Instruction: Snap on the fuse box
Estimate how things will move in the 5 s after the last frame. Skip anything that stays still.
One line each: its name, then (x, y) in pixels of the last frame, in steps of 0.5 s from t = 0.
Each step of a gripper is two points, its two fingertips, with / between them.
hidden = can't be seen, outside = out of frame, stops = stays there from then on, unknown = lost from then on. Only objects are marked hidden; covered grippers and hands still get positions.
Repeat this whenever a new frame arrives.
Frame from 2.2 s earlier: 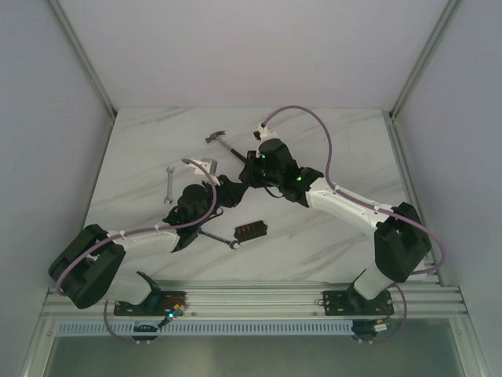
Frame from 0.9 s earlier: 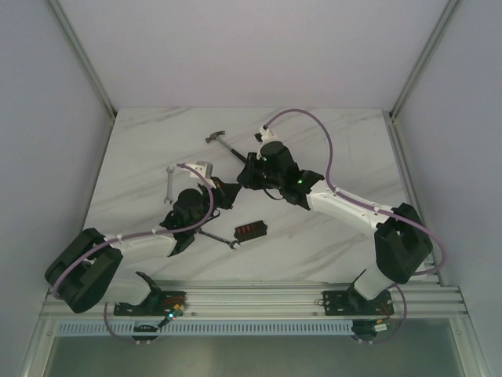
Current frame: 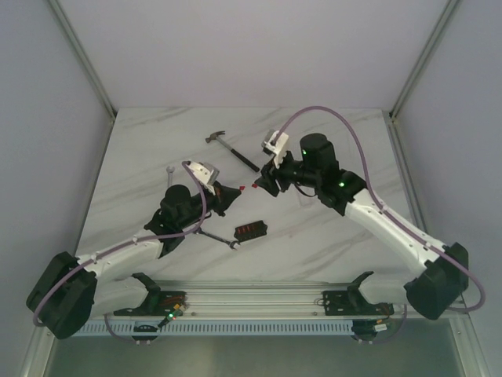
small red fuse: (242, 188) (251, 195) (254, 201) (254, 202) (254, 202) (254, 202) hidden hidden hidden hidden hidden
robot's left gripper: (240, 190)/(240, 190) (251, 197)/(251, 197) (252, 202)/(252, 202) (252, 203)/(252, 203) (252, 203)/(252, 203) (239, 195)/(248, 203) (228, 210)/(243, 213) (232, 226)/(244, 227) (238, 229)/(248, 230) (237, 228)/(248, 229) (233, 226)/(245, 226)
robot's right gripper: (255, 182)/(263, 168) (258, 206)/(256, 187) (256, 205)/(254, 196) (254, 203)/(252, 197) (253, 202)/(253, 200) (255, 200)/(255, 198) (251, 212)/(252, 212) (257, 223)/(258, 222) (260, 225)/(261, 224) (258, 219)/(259, 218) (259, 219)/(260, 219)

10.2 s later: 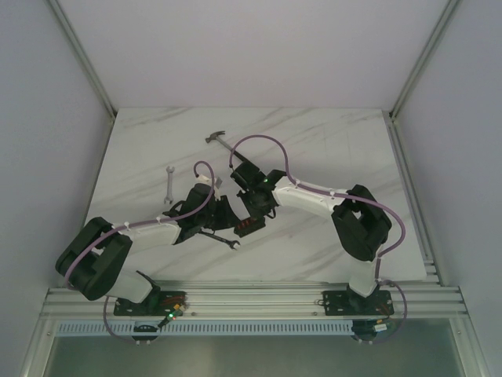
robot's left gripper: (233, 222)/(240, 221) (234, 222)/(240, 221) (233, 222)/(240, 221) (234, 222)/(239, 221) (233, 222)/(239, 222) (228, 220)/(236, 219) (218, 212)/(231, 210) (211, 212)/(231, 208) stops
robot's right gripper: (255, 218)/(257, 217) (255, 217)/(257, 216) (256, 217)/(257, 217) (256, 219)/(257, 218) (254, 219)/(255, 218) (253, 220)/(256, 218) (251, 198)/(259, 194) (248, 180)/(255, 177) (250, 181)/(257, 178) (257, 186)/(264, 183) (258, 188)/(267, 182)

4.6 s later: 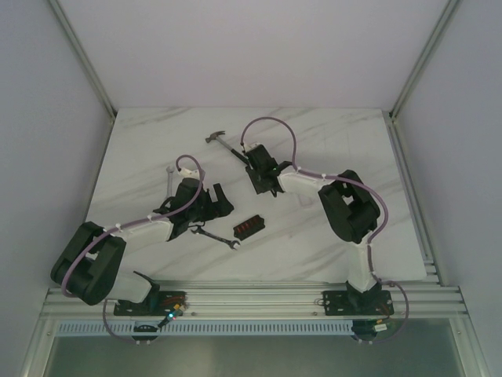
robot's left gripper: (211, 212)/(232, 207) (211, 211)/(232, 206) (211, 211)/(232, 206) (212, 211)/(232, 206) (212, 211)/(232, 206) (212, 211)/(232, 206) (212, 211)/(232, 206) (212, 211)/(232, 206) (218, 197)/(233, 190) (228, 190)/(236, 185) (231, 187)/(236, 183)
robot's right gripper: (260, 187)/(266, 184) (259, 187)/(267, 181) (256, 189)/(261, 183) (255, 190)/(260, 184) (255, 189)/(258, 184) (250, 192)/(255, 186) (251, 192)/(254, 186) (251, 191)/(253, 187) (253, 197)/(255, 193) (245, 191)/(247, 188) (241, 192)/(243, 189)

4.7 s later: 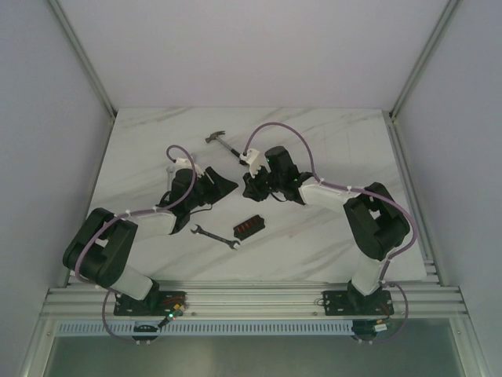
robot's left gripper: (230, 189)/(237, 184) (232, 187)/(236, 183) (235, 185)/(238, 183) (236, 186)/(238, 185) (238, 185)/(238, 185) (236, 184)/(236, 184) (229, 166)/(229, 166) (231, 161)/(231, 161) (234, 161)/(234, 161) stops
robot's right gripper: (244, 194)/(246, 190) (240, 191)/(242, 187) (238, 191)/(240, 188) (238, 192)/(240, 188) (238, 192)/(240, 188) (239, 190)/(244, 183) (240, 179)/(245, 176) (238, 171)/(240, 170) stops

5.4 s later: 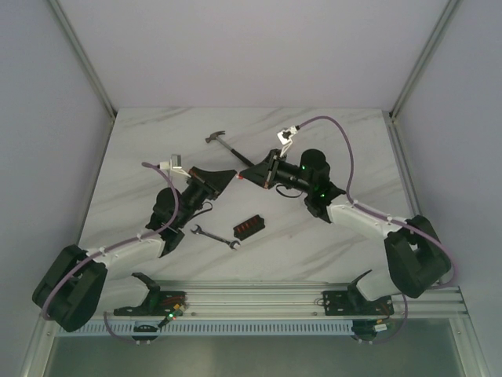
small red fuse: (240, 177) (255, 197) (260, 210) (260, 216) (259, 217) (258, 218) (257, 220) (256, 221) hidden hidden (255, 222)
robot's left gripper: (234, 171)/(235, 170) (224, 200)/(232, 198) (227, 219)/(238, 217) (227, 225)/(239, 223) (228, 227)/(238, 226) (228, 227)/(238, 225) (229, 227)/(238, 225) (230, 227)/(237, 225) (230, 227)/(237, 225) (229, 227)/(237, 226) (228, 231)/(238, 229)
robot's right gripper: (241, 173)/(241, 173) (256, 190)/(257, 189) (261, 209)/(262, 208) (259, 214)/(260, 214) (258, 215)/(259, 215) (259, 217)/(260, 216) (259, 217)/(259, 216) (258, 218)/(259, 217) (255, 219)/(259, 217) (254, 218)/(259, 215) (256, 221)/(258, 220)

